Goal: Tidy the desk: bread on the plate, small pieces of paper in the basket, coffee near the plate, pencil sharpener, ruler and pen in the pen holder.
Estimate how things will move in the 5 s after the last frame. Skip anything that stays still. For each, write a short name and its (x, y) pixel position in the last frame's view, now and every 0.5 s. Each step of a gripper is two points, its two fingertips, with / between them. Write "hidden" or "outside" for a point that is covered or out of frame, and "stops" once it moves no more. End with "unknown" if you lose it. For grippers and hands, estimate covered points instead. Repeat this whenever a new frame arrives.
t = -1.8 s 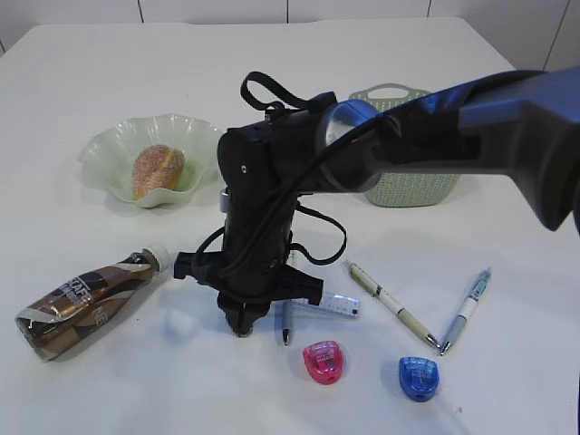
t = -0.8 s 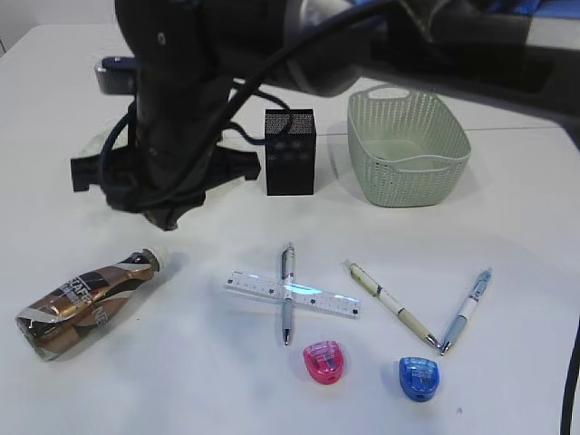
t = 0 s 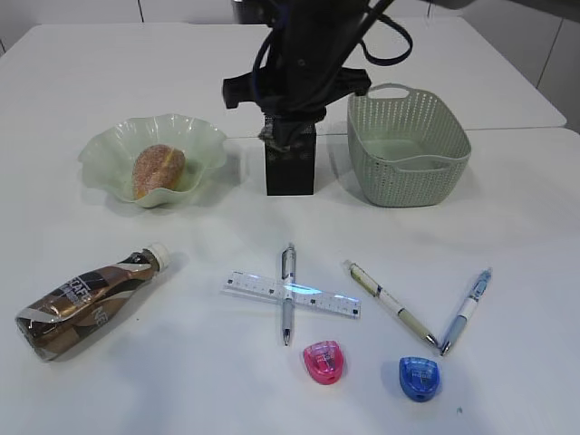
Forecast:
small crumpled paper scrap: (271, 137) (346, 114) (374, 117) (397, 120) hidden hidden hidden hidden hidden hidden hidden
robot's left gripper: outside outside outside outside outside outside outside (6, 266)/(44, 288) (53, 249)/(85, 278) (71, 234)/(103, 264) (85, 260)/(115, 287)
robot's right gripper: (285, 138)/(286, 138) (363, 117)/(364, 117) (411, 105)/(412, 105) (409, 127)/(411, 127) (395, 128)/(424, 127) (414, 96)/(447, 95) (418, 32)/(453, 34) (458, 47)/(496, 46) (526, 74)/(565, 72) outside outside

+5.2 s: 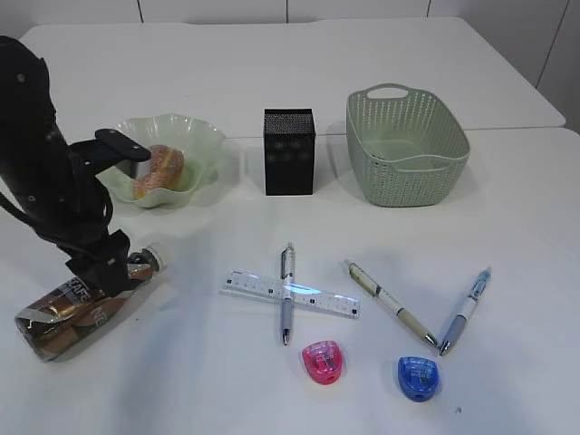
brown coffee bottle: (88, 303) (88, 303) (88, 303) (89, 305) (88, 306) (88, 305) (90, 284) (99, 222) (92, 170) (72, 162) (52, 183)
robot's left gripper: (86, 260)/(115, 287) (96, 264)/(122, 290) (100, 282)/(125, 307) (105, 285)/(124, 304) (105, 289)/(118, 303) (105, 289)/(118, 303) (107, 265)/(123, 277) (123, 199)/(141, 209) (103, 120)/(125, 128) (76, 126)/(101, 132) (51, 160)/(79, 163)

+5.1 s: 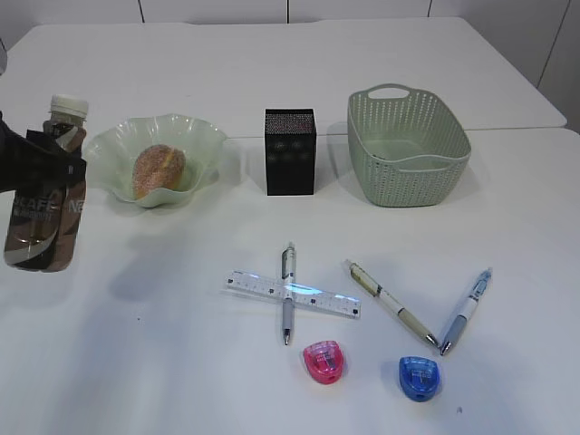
brown coffee bottle: (49, 188) (30, 186) (63, 198) (80, 216) (79, 206) (86, 207) (85, 211) (86, 213) (82, 217) (81, 220) (82, 222)
robot's left gripper: (46, 163)/(74, 166) (3, 154)/(33, 154) (70, 165)/(99, 173) (74, 191)/(103, 196) (62, 176)/(91, 177) (78, 186)/(105, 186) (70, 198)/(98, 198) (72, 198)/(99, 197) (70, 194)/(97, 193) (66, 203)/(94, 202) (72, 204)/(102, 204)

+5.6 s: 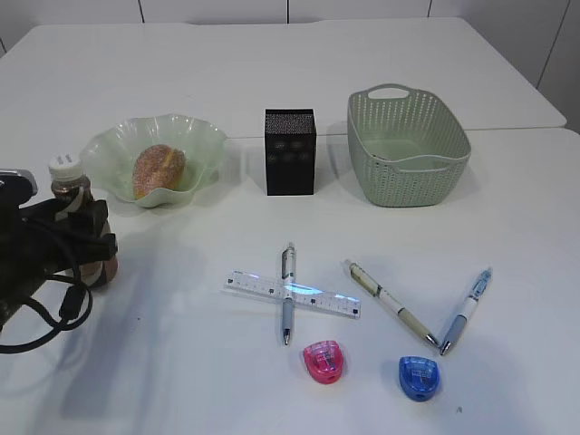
robot's left gripper: (59, 210)/(99, 210) (42, 215)/(89, 216) (9, 176)/(60, 177) (48, 106)/(97, 111) (106, 75)/(151, 90) (148, 109)/(191, 128) (156, 174)/(199, 193) (72, 218)/(116, 242) outside/(19, 286) outside outside
robot's right gripper: outside outside outside outside outside outside outside (570, 190)/outside (533, 218)/(567, 207) (470, 261)/(513, 259) (435, 318)/(479, 326)

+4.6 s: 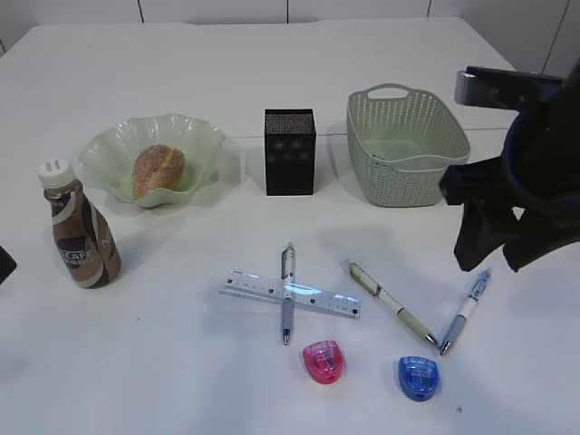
robot's right gripper: (464, 262)/(508, 262) (441, 345)/(485, 354) (425, 375)/(468, 379) (408, 366)/(451, 372) (400, 364)/(453, 372) (399, 363)/(453, 371) (393, 361)/(446, 369) (396, 362)/(448, 368) (395, 366)/(447, 372) stops

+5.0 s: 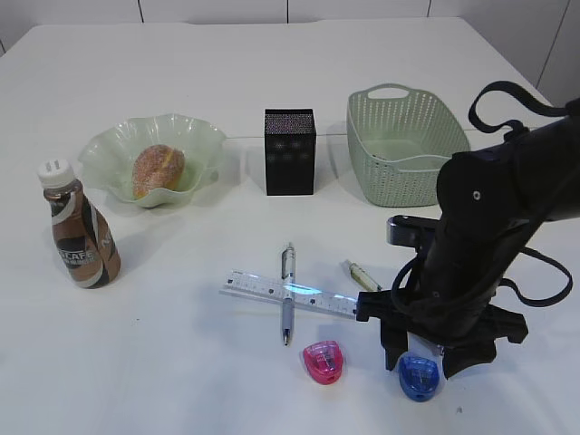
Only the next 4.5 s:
blue pencil sharpener: (419, 378) (419, 378) (418, 378) (412, 380) (407, 381) stops
robot's right gripper: (391, 365)/(443, 372) (389, 368)/(440, 376) (390, 379)/(439, 384) (384, 385)/(432, 389) (381, 379)/(428, 385) (379, 376)/(427, 384) (379, 375)/(426, 384) (379, 375)/(426, 384) (383, 374)/(421, 382) (385, 373)/(422, 380)

